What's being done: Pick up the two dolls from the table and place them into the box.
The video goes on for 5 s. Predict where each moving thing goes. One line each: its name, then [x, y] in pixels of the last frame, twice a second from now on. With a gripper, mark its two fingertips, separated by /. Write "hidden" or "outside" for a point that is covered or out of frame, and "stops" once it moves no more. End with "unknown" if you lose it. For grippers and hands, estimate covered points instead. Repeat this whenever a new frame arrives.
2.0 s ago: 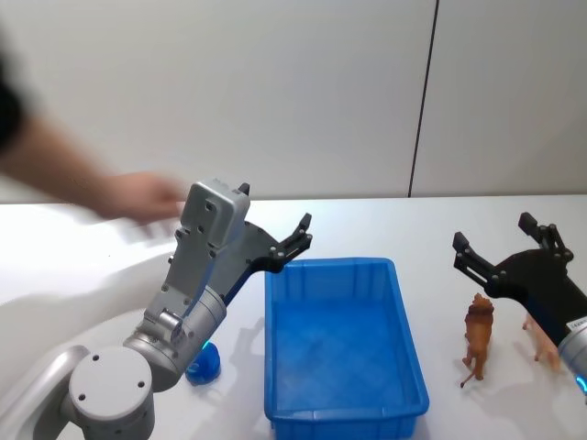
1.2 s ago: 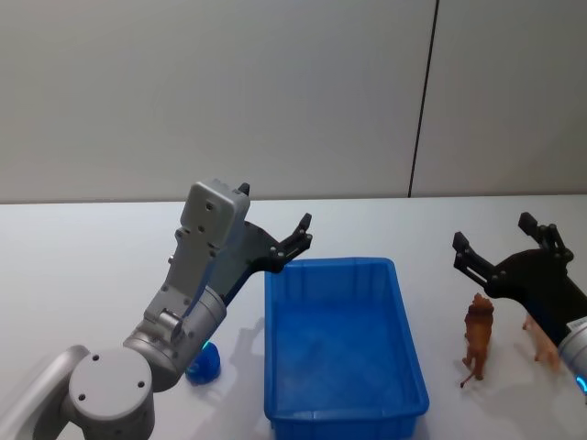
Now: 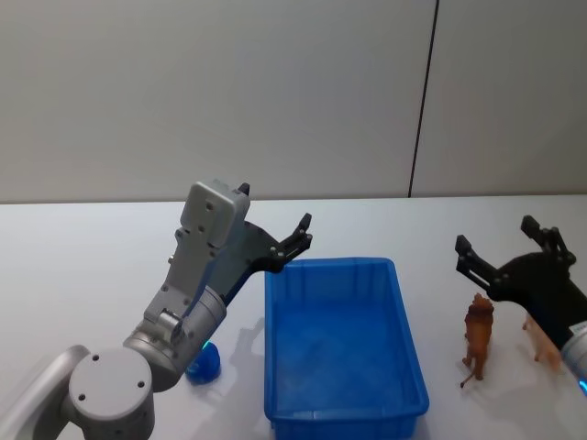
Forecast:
pink toy pig: [544, 336] [544, 336] [544, 336] [544, 336] [544, 336] [541, 329] [535, 320] [532, 298] [526, 250] [483, 218] [427, 214]
robot's right gripper: [462, 245]/[523, 226] [513, 288]/[579, 275] [552, 313]/outside [543, 319]/outside [513, 323]/[571, 316] [505, 324]/[549, 319] [513, 322]/[533, 320] [516, 298]/[536, 295] [503, 248]/[524, 243] [459, 219]/[479, 212] [403, 221]/[421, 212]

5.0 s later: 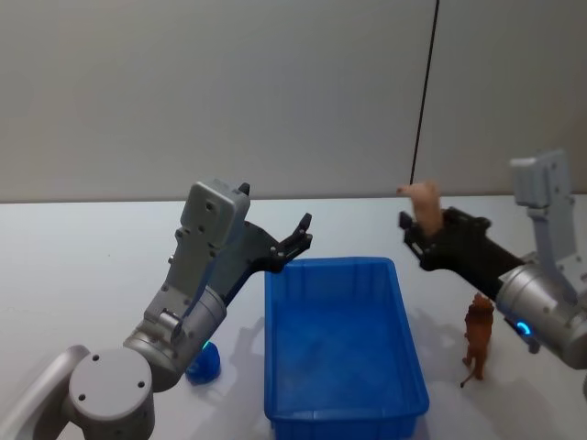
pink toy pig: [427, 214] [363, 250] [310, 332] stops
robot's right gripper: [403, 221]/[421, 212] [340, 252]/[360, 238] [301, 280]/[337, 252] [330, 267]/[371, 238] [401, 250]/[448, 225] [448, 268]/[500, 246] [473, 285]/[528, 266] [477, 315]/[532, 301] [468, 322]/[521, 313] [460, 324]/[513, 315] [451, 322]/[503, 313]

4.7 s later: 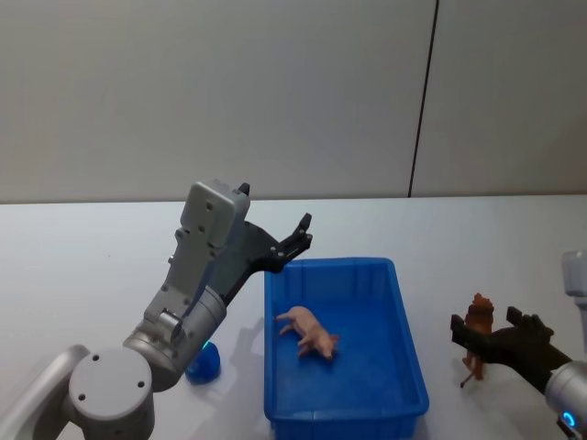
brown toy lion: [478, 335] [478, 335] [478, 335] [477, 335] [477, 335] [476, 335] [474, 336] [466, 317] [453, 283] [413, 262] [367, 244]
robot's right gripper: [454, 323]/[507, 314] [452, 322]/[504, 314] [446, 325]/[497, 318] [438, 324]/[488, 316] [441, 320]/[492, 313] [446, 317]/[485, 312] [455, 315]/[477, 313] [454, 308]/[476, 305] [436, 264]/[458, 259] [395, 226]/[415, 218] [347, 225]/[366, 215]

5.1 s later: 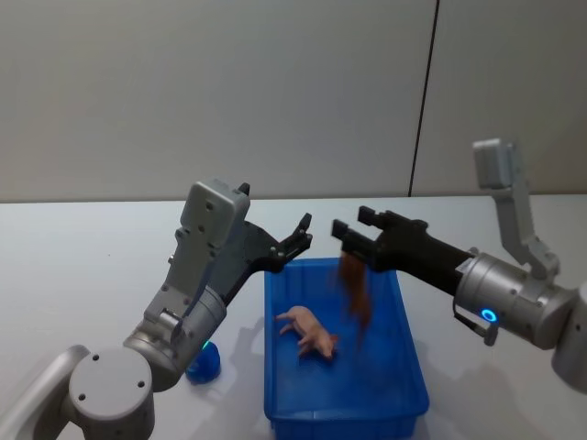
brown toy lion: [355, 287] [364, 341] [368, 363] stops
robot's left gripper: [246, 185]/[305, 215] [245, 185]/[304, 214] [246, 185]/[305, 215] [246, 185]/[305, 215] [246, 185]/[305, 215] [232, 195]/[290, 225] [187, 249]/[247, 276] [170, 323]/[228, 349] [169, 341]/[225, 368] [171, 336]/[223, 362] [176, 336]/[225, 361]
robot's right gripper: [337, 229]/[360, 217] [314, 240]/[351, 218] [348, 232]/[389, 210] [414, 220]/[460, 198] [470, 209]/[525, 189] [492, 206]/[551, 188] [499, 206]/[559, 188] stops

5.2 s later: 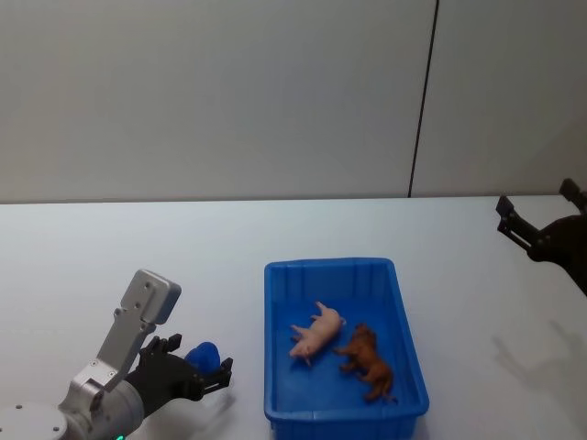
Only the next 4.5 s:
small blue toy: [203, 363] [203, 363] [203, 363] [209, 331] [215, 300] [244, 279] [292, 294] [343, 340] [300, 387] [294, 391]
robot's left gripper: [178, 336]/[227, 361] [181, 343]/[229, 367] [189, 350]/[222, 366] [191, 343]/[217, 356] [197, 295]/[219, 306] [240, 261]/[257, 273] [293, 273]/[303, 283] [335, 295]/[354, 319] [343, 297]/[374, 340] [323, 270]/[358, 313]

